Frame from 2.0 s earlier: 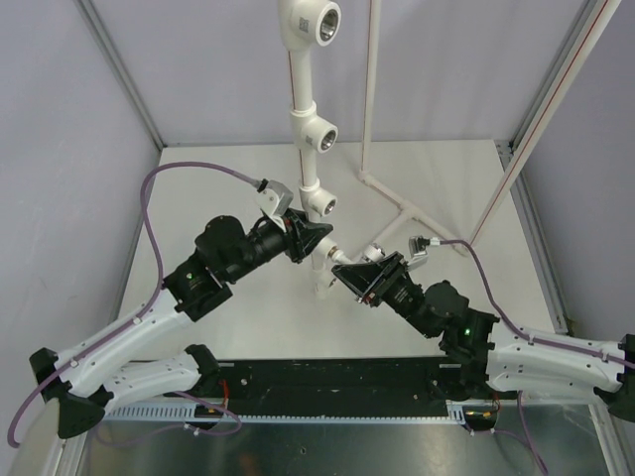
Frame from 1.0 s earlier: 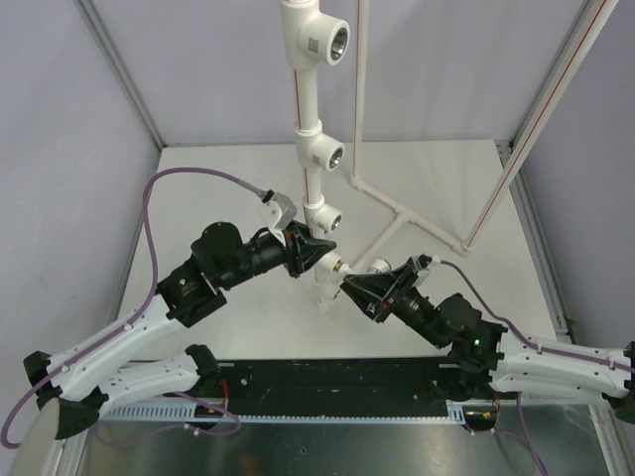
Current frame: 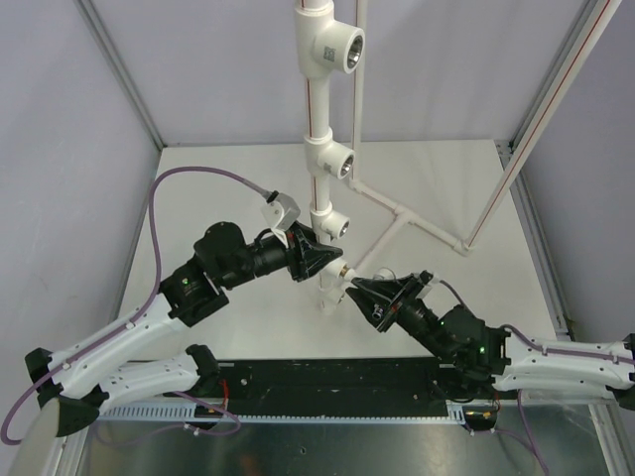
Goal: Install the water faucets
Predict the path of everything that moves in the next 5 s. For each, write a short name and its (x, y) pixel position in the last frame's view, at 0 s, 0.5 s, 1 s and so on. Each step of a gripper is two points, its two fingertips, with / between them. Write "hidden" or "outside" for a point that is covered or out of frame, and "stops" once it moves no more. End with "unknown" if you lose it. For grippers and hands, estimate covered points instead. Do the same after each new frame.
white faucet with chrome knob: (373, 289) (378, 291) (382, 293) (383, 292) (384, 292) (385, 293) (385, 294) (381, 293) stops
robot's left gripper: (337, 242)/(344, 252) (338, 242)/(345, 252) (346, 247)/(352, 258) (347, 249)/(352, 259) (347, 250)/(352, 261) (346, 255)/(350, 266) stops
robot's right gripper: (351, 280)/(347, 287) (353, 280)/(347, 287) (364, 283)/(358, 291) (363, 287)/(359, 294) (364, 288)/(360, 294) (366, 292)/(362, 299) (365, 292)/(362, 299) (358, 288)/(354, 296) (356, 288)/(353, 296) (360, 288)/(355, 297) (364, 284)/(357, 302)

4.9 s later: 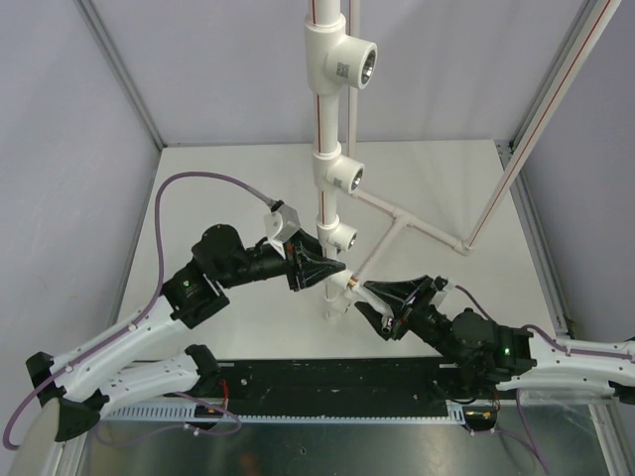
white faucet with chrome knob: (378, 297) (378, 291) (377, 283) (361, 286) (344, 289) (341, 289) (340, 290) (334, 289) (330, 284) (338, 280) (347, 276)
white pipe frame with threaded sockets: (394, 149) (391, 148) (388, 148) (383, 146) (378, 145) stops
robot's left gripper: (342, 254)/(346, 265) (341, 255)/(345, 265) (338, 252)/(342, 262) (330, 239)/(335, 249) (330, 238)/(336, 247) (329, 237)/(336, 246) (328, 237)/(335, 247) (324, 235)/(331, 244) stops
robot's right gripper: (364, 284)/(356, 302) (363, 290)/(360, 297) (355, 287)/(360, 286) (342, 280)/(349, 272) (344, 278)/(347, 271) (343, 277)/(344, 271) (342, 274)/(341, 269) (335, 274)/(335, 269) (326, 278)/(331, 270) (321, 279)/(330, 272) (324, 278)/(332, 275)

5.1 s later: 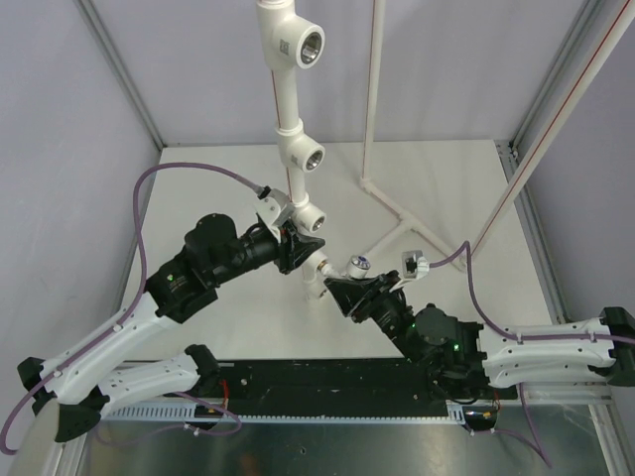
white faucet with chrome knob: (349, 275) (354, 280) (358, 287) (364, 296) (378, 302) (386, 299) (389, 295) (384, 298) (378, 301) (372, 297) (366, 293)
white pipe frame with threaded sockets: (375, 146) (375, 147) (376, 150) (378, 154) (382, 158) (382, 159) (382, 159) (396, 151) (411, 142) (408, 142) (403, 143)
robot's left gripper: (322, 236)/(329, 245) (324, 243)/(330, 253) (324, 248)/(330, 260) (330, 261)/(341, 302) (333, 271)/(340, 313) (336, 271)/(342, 313) (334, 263)/(341, 300) (339, 259)/(341, 269) (357, 237)/(358, 246) (350, 236)/(351, 245) (349, 236)/(350, 246)
robot's right gripper: (326, 278)/(332, 276) (332, 280)/(334, 282) (336, 283)/(334, 288) (345, 294)/(342, 300) (360, 304)/(358, 308) (369, 309)/(370, 310) (377, 307)/(383, 298) (378, 304)/(383, 293) (374, 297)/(380, 288) (376, 282)/(381, 275) (367, 281)/(370, 274)

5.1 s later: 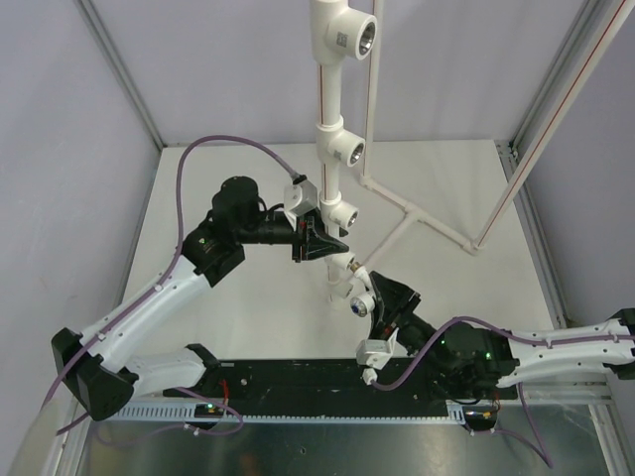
white faucet with chrome knob: (364, 292) (360, 291) (356, 291) (349, 288) (341, 288) (336, 288) (331, 289) (327, 287) (323, 283) (323, 279) (327, 274)
white pipe frame with threaded sockets: (402, 143) (400, 143) (398, 144) (391, 144) (381, 144) (373, 145) (366, 146) stops
robot's left gripper: (348, 237)/(349, 246) (346, 238)/(347, 248) (344, 238)/(345, 247) (342, 239)/(343, 248) (331, 237)/(333, 247) (327, 239)/(329, 248) (321, 241)/(323, 250) (318, 237)/(320, 246) (315, 234)/(318, 243) stops
robot's right gripper: (366, 280)/(370, 274) (362, 280)/(365, 273) (360, 279)/(362, 272) (357, 276)/(358, 269) (343, 275)/(344, 269) (339, 276)/(339, 270) (332, 277)/(332, 271) (326, 276)/(326, 269) (320, 276)/(324, 267) stops

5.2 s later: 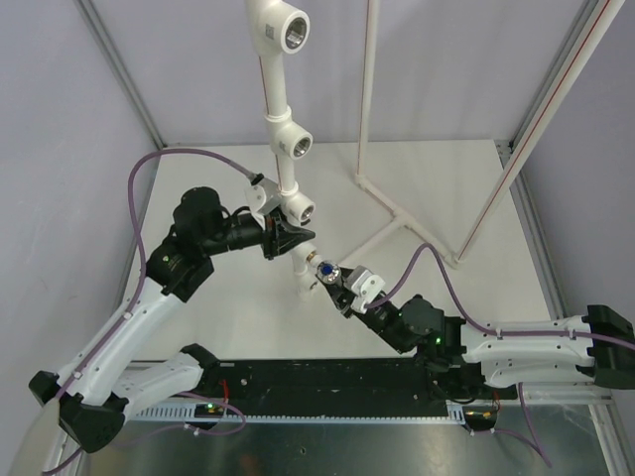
white faucet with chrome knob: (328, 272) (336, 271) (346, 272) (345, 276) (341, 282) (349, 288) (363, 294) (370, 298) (374, 302) (377, 301) (380, 296)
white pipe frame with threaded sockets: (363, 143) (368, 143) (372, 144) (377, 148) (381, 153) (389, 158) (397, 162) (400, 163) (403, 164) (405, 163) (408, 162)
robot's left gripper: (315, 228)/(318, 237) (317, 229)/(320, 238) (321, 234)/(324, 243) (321, 234)/(324, 243) (321, 233)/(324, 242) (329, 240)/(331, 250) (336, 251)/(338, 261) (341, 259)/(342, 269) (343, 259)/(344, 269) (346, 258)/(347, 268) (348, 256)/(349, 266)
robot's right gripper: (316, 272)/(323, 264) (318, 271)/(326, 266) (324, 272)/(329, 272) (325, 271)/(327, 274) (318, 272)/(314, 279) (330, 278)/(325, 285) (347, 279)/(334, 298) (356, 290)/(352, 304) (357, 303)/(366, 302) (357, 301)/(370, 295) (360, 294)/(365, 292)

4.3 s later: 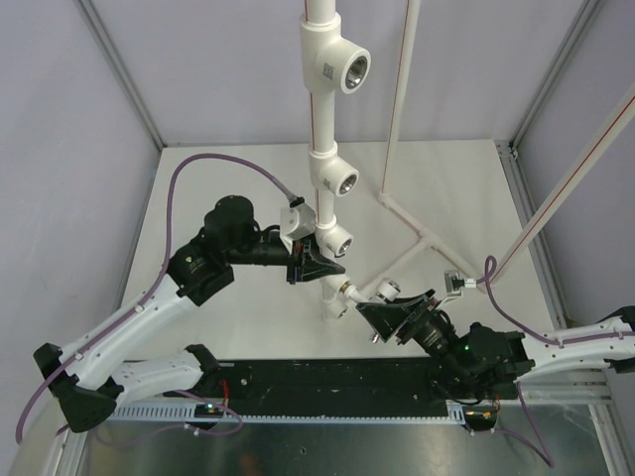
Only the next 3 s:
white faucet with chrome knob: (376, 302) (379, 298) (380, 296) (376, 301) (373, 313) (387, 291) (399, 274)
white pipe frame with threaded sockets: (404, 164) (407, 162) (408, 162) (408, 161) (408, 160) (391, 154) (377, 150)
robot's left gripper: (345, 259)/(346, 269) (347, 257)/(348, 267) (348, 255)/(349, 265) (348, 248)/(351, 258) (349, 248)/(353, 258) (348, 244)/(352, 253) (302, 216)/(309, 222)
robot's right gripper: (358, 304)/(370, 299) (358, 296)/(365, 292) (359, 293)/(363, 293) (358, 291)/(356, 296) (359, 307)/(356, 313) (382, 304)/(383, 305) (401, 269)/(411, 264)

